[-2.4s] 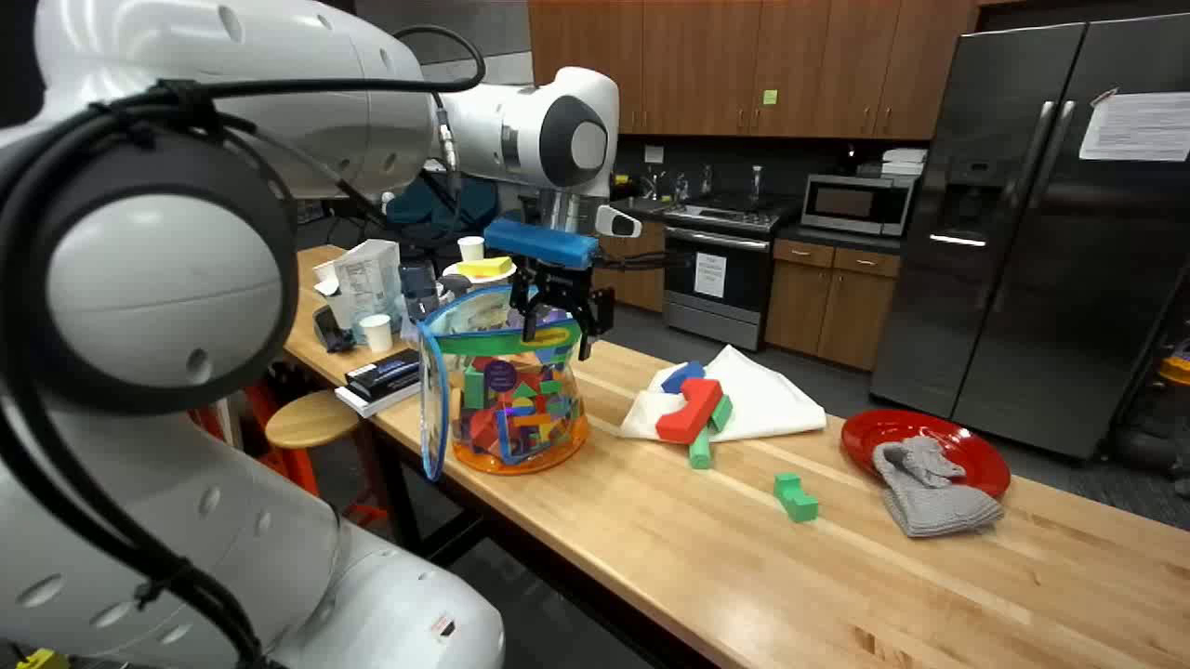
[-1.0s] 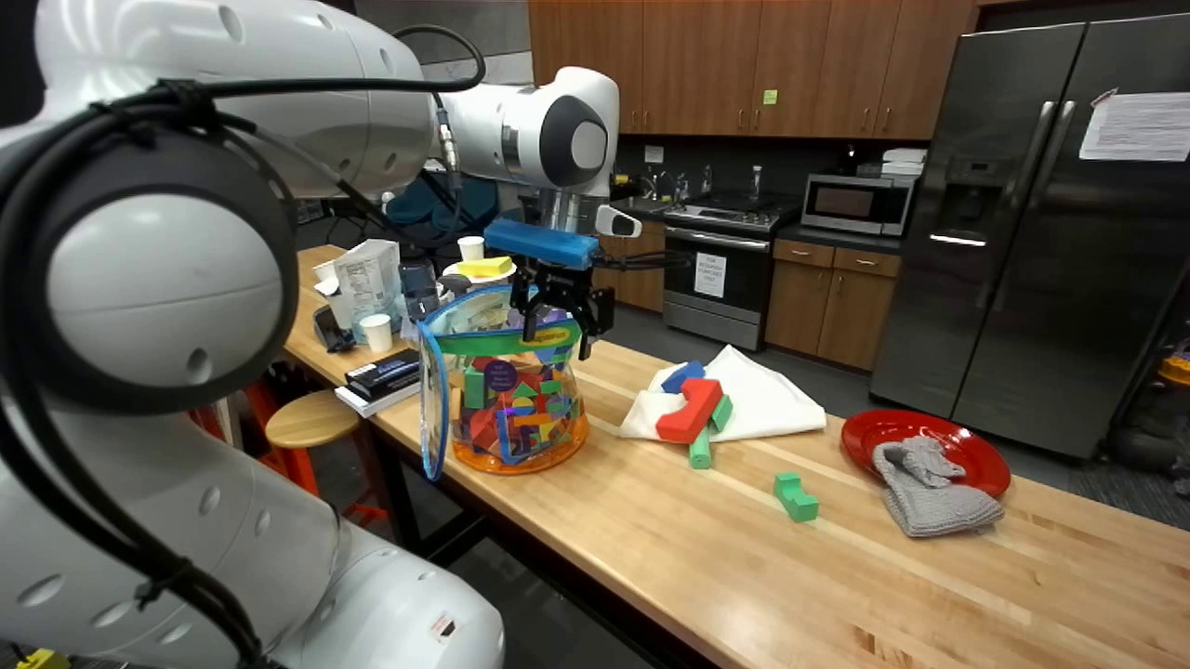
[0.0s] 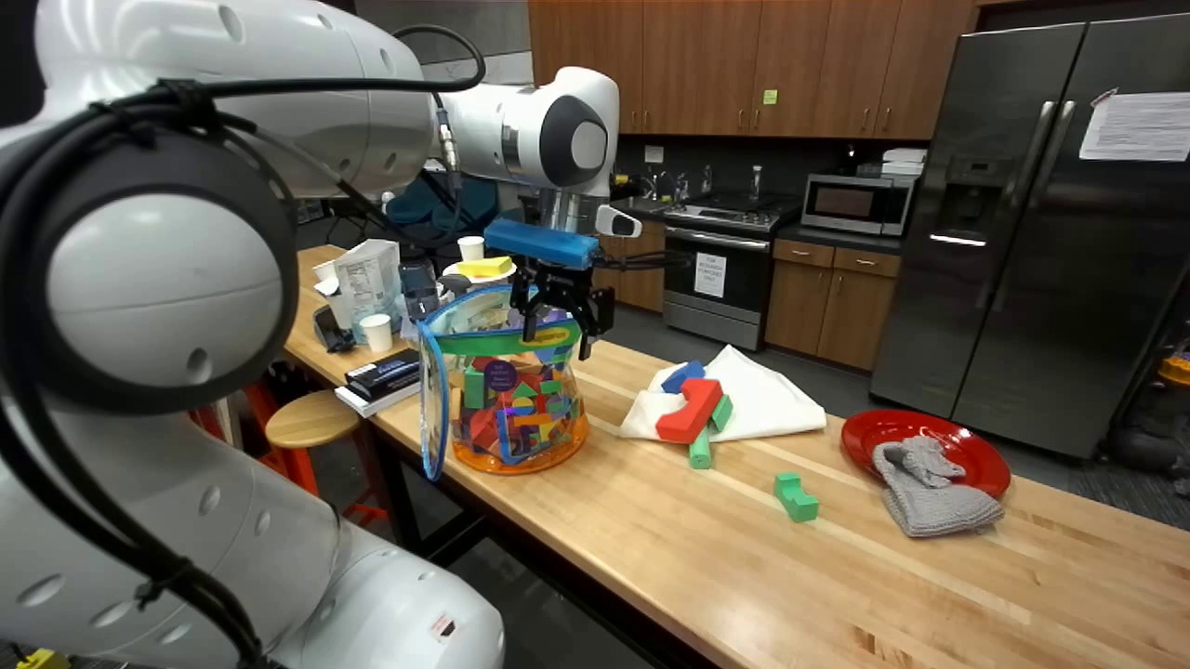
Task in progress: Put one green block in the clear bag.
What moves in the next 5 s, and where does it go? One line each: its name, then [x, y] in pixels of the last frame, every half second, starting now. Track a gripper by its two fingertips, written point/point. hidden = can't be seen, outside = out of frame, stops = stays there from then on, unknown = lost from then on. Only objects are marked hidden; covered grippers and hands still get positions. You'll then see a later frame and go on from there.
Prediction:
gripper: [583, 361]/[532, 344] [599, 367]/[547, 350] [675, 381]/[622, 365] [728, 387]/[678, 371] [765, 399]/[715, 382] [783, 424]/[733, 404] [782, 424]/[732, 404] [780, 420]/[730, 401] [785, 420]/[739, 400] [788, 420]/[741, 400] [782, 433]/[739, 411]

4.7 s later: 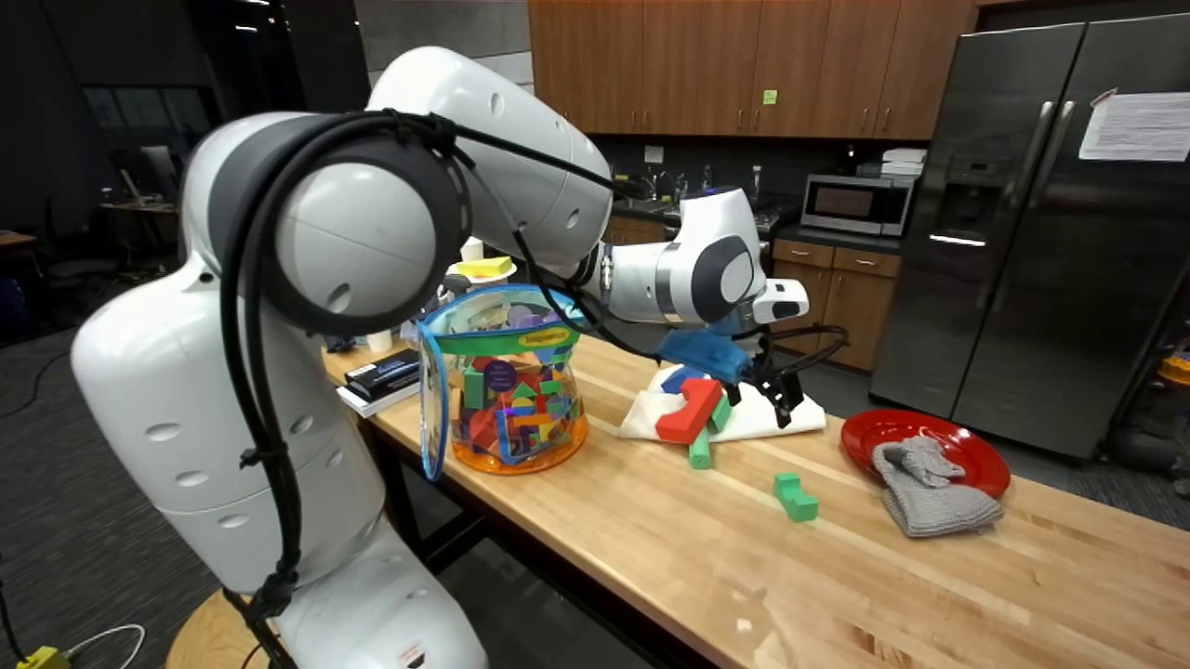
gripper: [784, 425]/[738, 405] [787, 438]/[748, 414] [805, 458]/[769, 433] [801, 461]/[765, 436] [792, 480]/[760, 453] [818, 480]/[787, 451] [808, 483]/[778, 455] [805, 487]/[777, 459] [798, 486]/[785, 474] [796, 483]/[788, 475] [799, 468]/[789, 462]

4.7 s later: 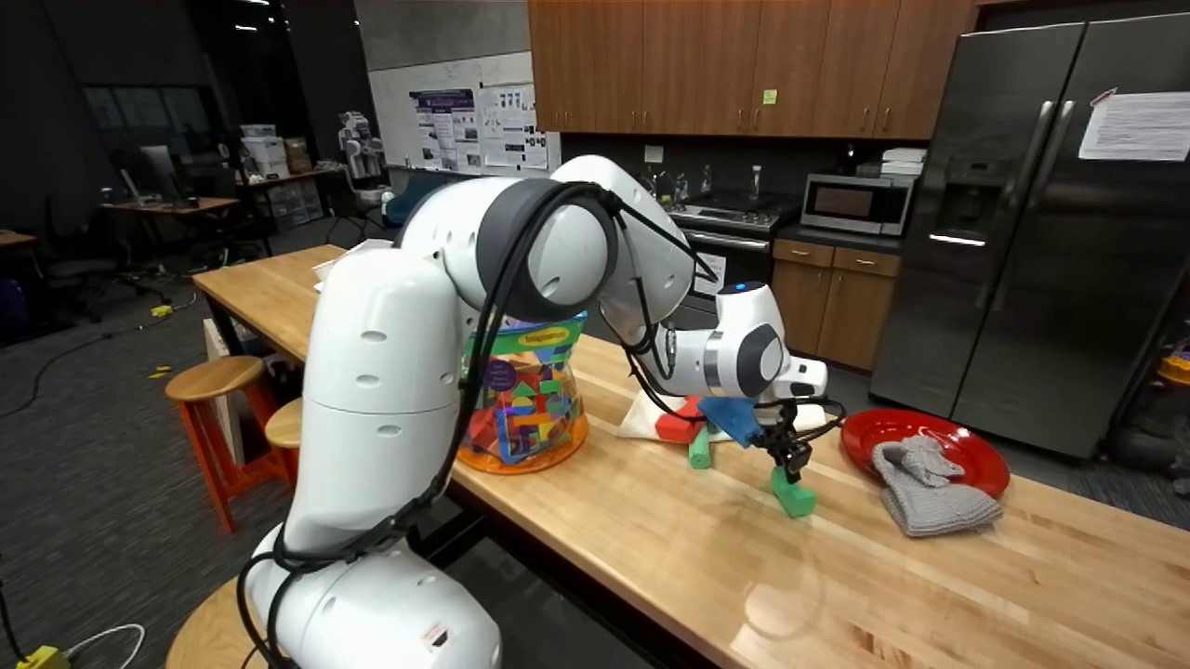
green L-shaped block: [794, 492] [807, 456] [807, 407] [771, 360] [730, 319] [673, 295] [619, 282] hidden hidden hidden hidden
gripper: [795, 481]/[786, 474] [806, 451]/[795, 445] [810, 397]/[798, 395] [768, 349]/[756, 347] [728, 308]/[716, 306] [670, 285]/[659, 283] [613, 270]/[602, 268] [574, 275]/[562, 273] [554, 283]/[542, 283] [559, 297]/[544, 298] [588, 303]/[551, 306]

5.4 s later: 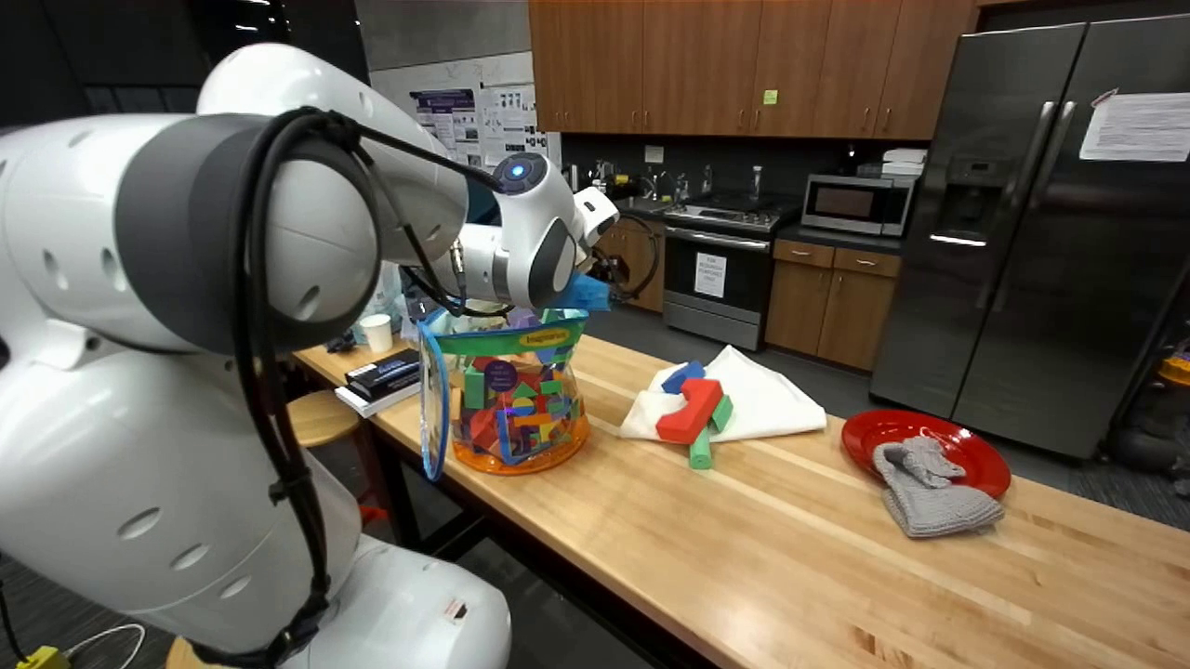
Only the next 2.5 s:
gripper: [615, 289]/[570, 288] [685, 297]/[641, 288] [756, 338]/[710, 330] [777, 373]/[731, 373] [769, 416]/[721, 417] [741, 432]/[694, 423]

